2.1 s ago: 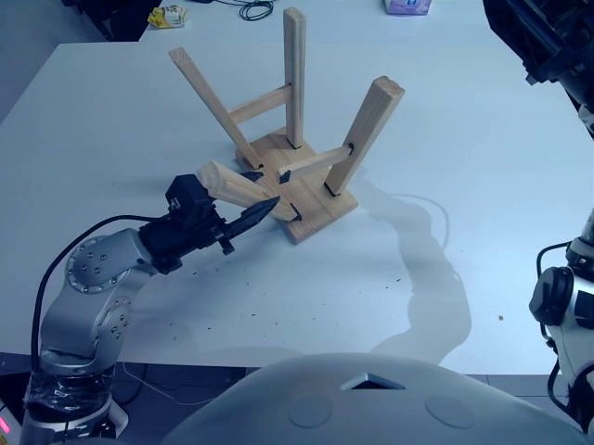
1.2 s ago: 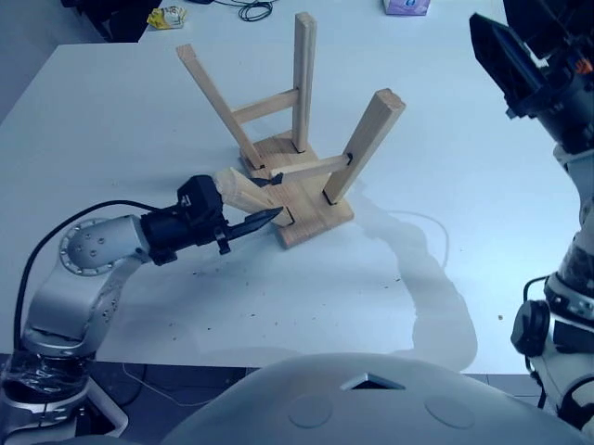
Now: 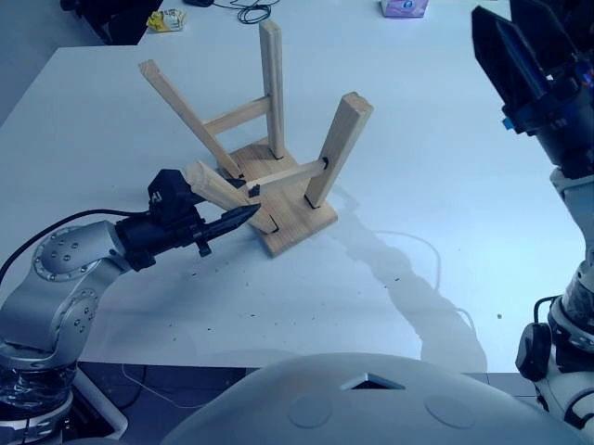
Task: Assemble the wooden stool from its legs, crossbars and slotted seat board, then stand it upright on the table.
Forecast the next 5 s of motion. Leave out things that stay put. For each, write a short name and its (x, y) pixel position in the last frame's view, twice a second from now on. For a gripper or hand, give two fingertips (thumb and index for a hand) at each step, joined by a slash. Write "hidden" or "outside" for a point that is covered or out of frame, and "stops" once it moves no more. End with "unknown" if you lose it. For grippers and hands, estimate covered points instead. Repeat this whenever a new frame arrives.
wooden stool: (266, 165) (266, 166) (266, 164) (268, 161) (272, 159) (278, 158) (284, 156) (296, 153) (300, 150) (298, 148) (295, 143)
left gripper: (247, 182)/(261, 204) (249, 182)/(265, 205) (251, 178)/(267, 200) (253, 172)/(267, 194) (257, 169)/(269, 191) (262, 166)/(272, 189) (269, 165)/(277, 189) (280, 163)/(287, 188) (280, 162)/(287, 188) (266, 167)/(278, 196) (198, 72)/(230, 85)
right gripper: (476, 6)/(513, 0) (365, 56)/(387, 48) (306, 118)/(311, 111) (287, 152)/(284, 146) (278, 160)/(274, 153) (273, 168)/(268, 159) (279, 173)/(275, 164) (290, 169)/(285, 157) (317, 124)/(317, 113) (366, 21)/(382, 19) (377, 14)/(383, 7)
human hand: outside (579, 35)/(588, 44) outside outside outside outside outside outside outside (556, 25)/(557, 62) (536, 32)/(554, 55)

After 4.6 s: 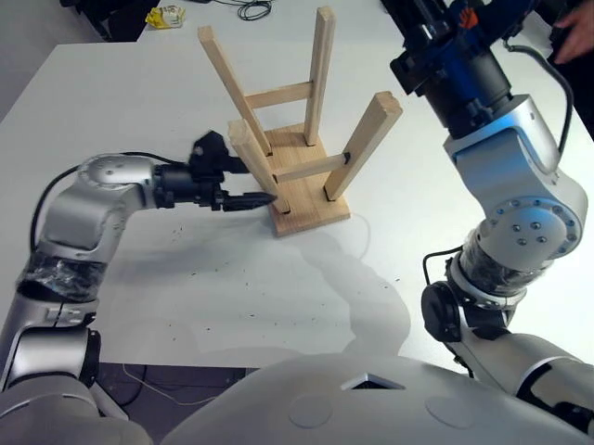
wooden stool: (298, 147) (295, 141) (293, 139) (292, 138) (292, 136) (294, 134) (296, 131) (294, 131) (283, 135) (269, 141) (275, 149)
left gripper: (264, 168)/(277, 197) (181, 48)/(219, 56) (174, 10)/(207, 8) outside outside outside (213, 170)/(216, 164) (263, 190)/(266, 185) (275, 200)/(277, 195) (277, 212)/(279, 208) (271, 203)/(273, 198)
right gripper: (376, 0)/(394, 0) (378, 17)/(380, 9) (367, 22)/(363, 10) outside outside outside (381, 121)/(378, 116) (345, 148)/(343, 143) (340, 150)/(338, 145) (343, 149)/(341, 145) (293, 176)/(290, 172)
human hand: (556, 25)/(557, 62) (531, 34)/(553, 53) (521, 38)/(550, 49) (520, 38)/(549, 48) (520, 37)/(550, 48) (520, 38)/(550, 48) (521, 38)/(550, 48) (521, 38)/(550, 49) (519, 38)/(548, 48) (517, 37)/(547, 47) (522, 38)/(551, 49)

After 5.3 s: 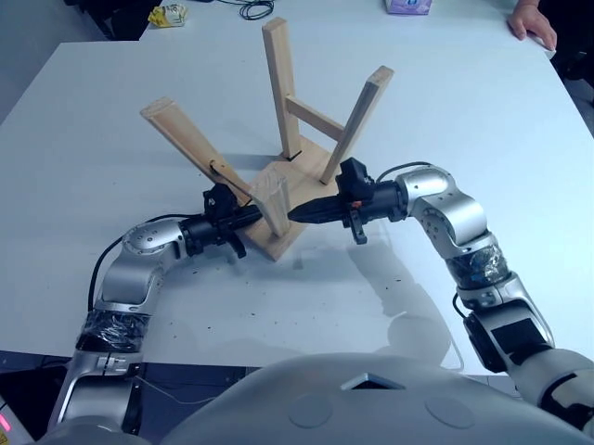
wooden stool: (279, 162) (277, 163) (288, 168) (299, 172) (301, 178) (299, 178) (300, 178) (303, 177) (305, 180) (296, 194) (320, 190)
left gripper: (268, 211)/(270, 207) (255, 227)/(258, 222) (255, 215)/(258, 211) (255, 203)/(258, 199) (263, 209)/(265, 205) (204, 212)/(207, 209) (232, 236)/(235, 233) (237, 237)/(239, 235) (239, 242)/(241, 239) (234, 262)/(237, 260) (230, 252)/(232, 248)
right gripper: (291, 219)/(287, 215) (379, 195)/(376, 191) (362, 175)/(359, 172) (344, 156)/(342, 152) (363, 189)/(360, 185) (417, 163)/(413, 159) (389, 228)/(386, 224) (375, 235)/(373, 233) (378, 237)/(376, 234) (382, 252)/(381, 248) (398, 263)/(397, 259)

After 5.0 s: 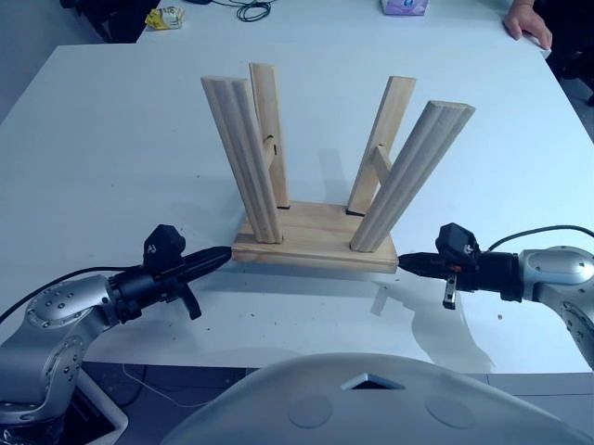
wooden stool: (320, 190) (324, 188) (322, 190) (322, 190) (322, 189) (321, 191) (320, 194) (332, 177) (337, 126) (318, 80) (312, 95)
left gripper: (230, 252)/(232, 248) (230, 226)/(233, 229) (225, 221)/(230, 228) (219, 225)/(226, 247) (241, 226)/(248, 247) (248, 230)/(256, 249) (253, 234)/(260, 251) (248, 222)/(256, 238) (222, 170)/(230, 164) (211, 104)/(203, 81) (225, 101)/(216, 78)
right gripper: (398, 263)/(397, 259) (413, 238)/(414, 231) (406, 242)/(410, 227) (395, 259)/(401, 231) (380, 259)/(385, 233) (375, 259)/(381, 236) (373, 259)/(379, 240) (394, 246)/(405, 227) (409, 201)/(419, 200) (412, 98)/(413, 129) (395, 76)/(394, 111)

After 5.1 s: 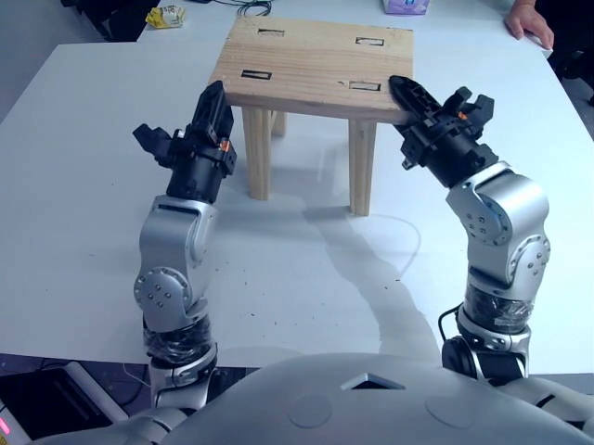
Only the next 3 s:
wooden stool: (312, 100) (298, 95) (323, 99) (330, 101) stops
left gripper: (228, 103)/(221, 81) (218, 96)/(209, 74) (157, 118)/(143, 95) (140, 151)/(148, 134) (142, 158)/(165, 145) (158, 150)/(182, 138) (174, 143)/(200, 131)
right gripper: (391, 76)/(389, 110) (385, 61)/(385, 95) (424, 62)/(414, 103) (452, 93)/(433, 108) (462, 111)/(435, 108) (457, 106)/(424, 107) (452, 102)/(414, 105)

